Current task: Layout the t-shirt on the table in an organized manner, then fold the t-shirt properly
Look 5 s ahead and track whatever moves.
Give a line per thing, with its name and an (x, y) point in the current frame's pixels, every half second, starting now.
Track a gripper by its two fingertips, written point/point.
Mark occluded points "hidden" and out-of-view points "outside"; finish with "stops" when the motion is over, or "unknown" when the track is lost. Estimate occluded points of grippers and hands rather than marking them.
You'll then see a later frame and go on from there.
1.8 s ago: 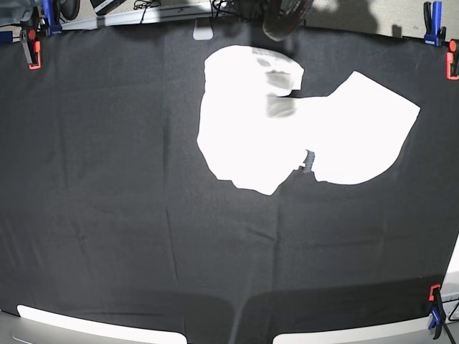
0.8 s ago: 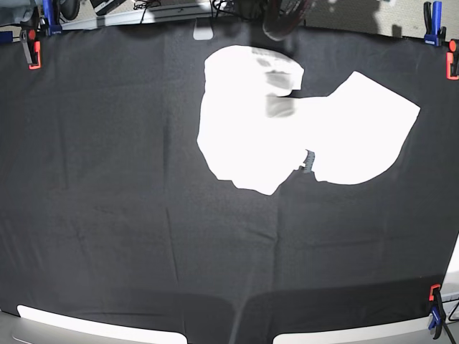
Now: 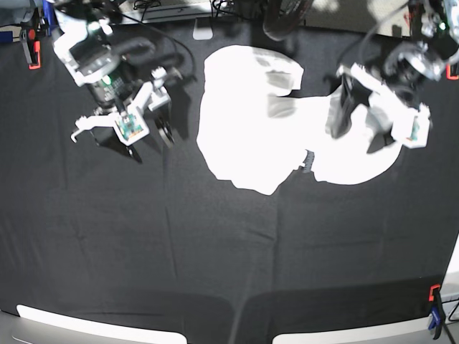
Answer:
white printed t-shirt: (296, 126) (296, 126) (296, 126) (296, 126) (299, 124) (299, 123) (230, 137) (187, 146) (186, 146) (186, 146) (196, 157)
robot's left gripper: (365, 145)/(336, 131) (369, 175)/(339, 162) (369, 175)/(339, 162) (369, 175)/(339, 161) (367, 168)/(338, 154) (367, 168)/(337, 154) (367, 168)/(338, 154) (337, 163)/(309, 151) (304, 176)/(282, 171) (281, 163)/(262, 161) (259, 166)/(258, 165)
robot's right gripper: (158, 144)/(132, 158) (191, 155)/(167, 163) (211, 144)/(211, 144) (100, 167)/(100, 167) (205, 131)/(190, 141) (233, 118)/(231, 121) (97, 150)/(94, 151) (82, 166)/(61, 169) (87, 164)/(67, 165) stops

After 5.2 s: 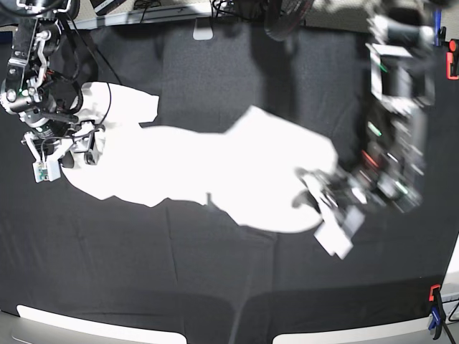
white printed t-shirt: (202, 163) (229, 204) (277, 211) (324, 217) (342, 218) (254, 198) (227, 183) (215, 175) (214, 168) (219, 158) (219, 158)
robot's left gripper: (293, 199)/(292, 198) (408, 300)/(407, 299) outside outside (240, 274)/(239, 274) (88, 185)/(88, 184) (58, 204)/(57, 203) (57, 218)/(44, 184) (81, 220)/(70, 188) (105, 123)/(108, 92) (135, 179)/(129, 149)
robot's right gripper: (88, 163)/(69, 165) (89, 163)/(69, 164) (91, 164)/(71, 165) (91, 164)/(71, 165) (50, 171)/(31, 168) (16, 171)/outside stops

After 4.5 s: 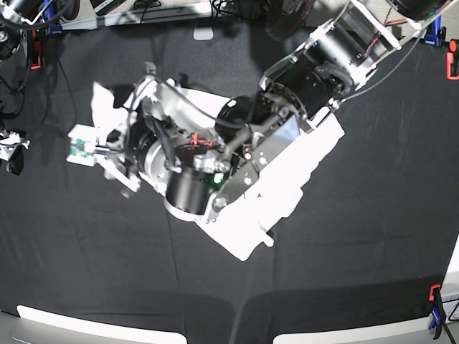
white printed t-shirt: (219, 158) (219, 158) (219, 159) (219, 160) (217, 159) (191, 146) (152, 127) (148, 124) (132, 117) (127, 115) (127, 113)
robot's left gripper: (105, 123)/(108, 92) (135, 179)/(129, 149) (144, 233)/(128, 207) (249, 247)/(231, 227) (288, 220)/(271, 201) (285, 205)/(269, 186) (281, 202)/(265, 182) (258, 195)/(241, 176) (232, 190)/(215, 170) (188, 186)/(170, 167) (193, 185)/(175, 165)
robot's right gripper: (15, 171)/outside (15, 170)/outside (41, 182)/(26, 180) (140, 190)/(121, 196) (142, 187)/(120, 191) (76, 134)/(76, 134) outside outside outside outside outside

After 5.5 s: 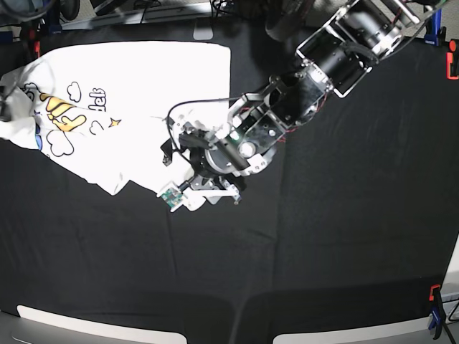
robot's left gripper: (191, 184)/(173, 164) (192, 182)/(174, 162) (192, 182)/(174, 162) (207, 181)/(189, 162) (233, 189)/(212, 178) (212, 179)/(192, 167) (219, 169)/(199, 157) (208, 170)/(205, 168) stops
robot's right gripper: (5, 128)/outside (22, 140)/(4, 139) (29, 155)/(12, 156) (25, 151)/(7, 152) (26, 150)/(7, 151) (26, 150)/(7, 151) (29, 155)/(11, 156) (29, 155)/(11, 156) (52, 153)/(33, 157) (147, 125)/(127, 144) (162, 125)/(145, 147)

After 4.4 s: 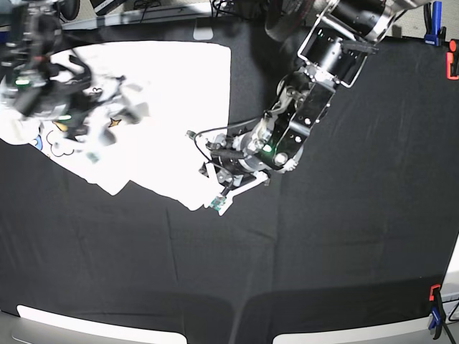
white printed t-shirt: (127, 113) (128, 114) (128, 116) (129, 117) (146, 123) (164, 129) (171, 131) (171, 131) (171, 132) (169, 143) (172, 157)
robot's left gripper: (207, 170)/(207, 169) (207, 169)/(207, 169) (207, 169)/(207, 169) (229, 188)/(229, 188) (302, 223)/(302, 223) (329, 215)/(329, 214) (326, 214)/(326, 213) (327, 214)/(326, 213) (325, 216)/(325, 215) (325, 216)/(325, 215) (332, 223)/(331, 222)
robot's right gripper: (130, 127)/(109, 143) (170, 117)/(154, 140) (149, 132)/(137, 143) (93, 170)/(92, 171) (102, 168)/(83, 174) (80, 193)/(56, 196) (111, 202)/(96, 204) (124, 197)/(109, 200) (124, 195)/(114, 197) (115, 230)/(114, 230) (74, 273)/(73, 273)

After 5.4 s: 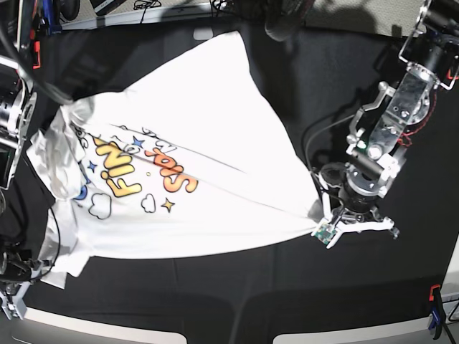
white printed t-shirt: (176, 170) (203, 190) (225, 209) (216, 219) (215, 220) (216, 213) (217, 209) stops
robot's left gripper: (344, 232)/(344, 232) (363, 261)/(363, 260) (377, 279)/(377, 278) (349, 304)/(349, 303) (350, 296)/(349, 296) (357, 299)/(339, 290) (361, 287)/(343, 279) (317, 247)/(299, 239) (277, 220)/(256, 205) (276, 191)/(256, 176) (277, 192)/(257, 177)
robot's right gripper: (35, 273)/(34, 273) (82, 288)/(82, 288) (74, 306)/(73, 306) (61, 312)/(60, 312) (66, 328)/(65, 328) (81, 335)/(59, 331) (93, 325)/(73, 321) (121, 251)/(106, 253) (118, 238)/(101, 242) (111, 211)/(94, 213) (106, 213)/(88, 218)

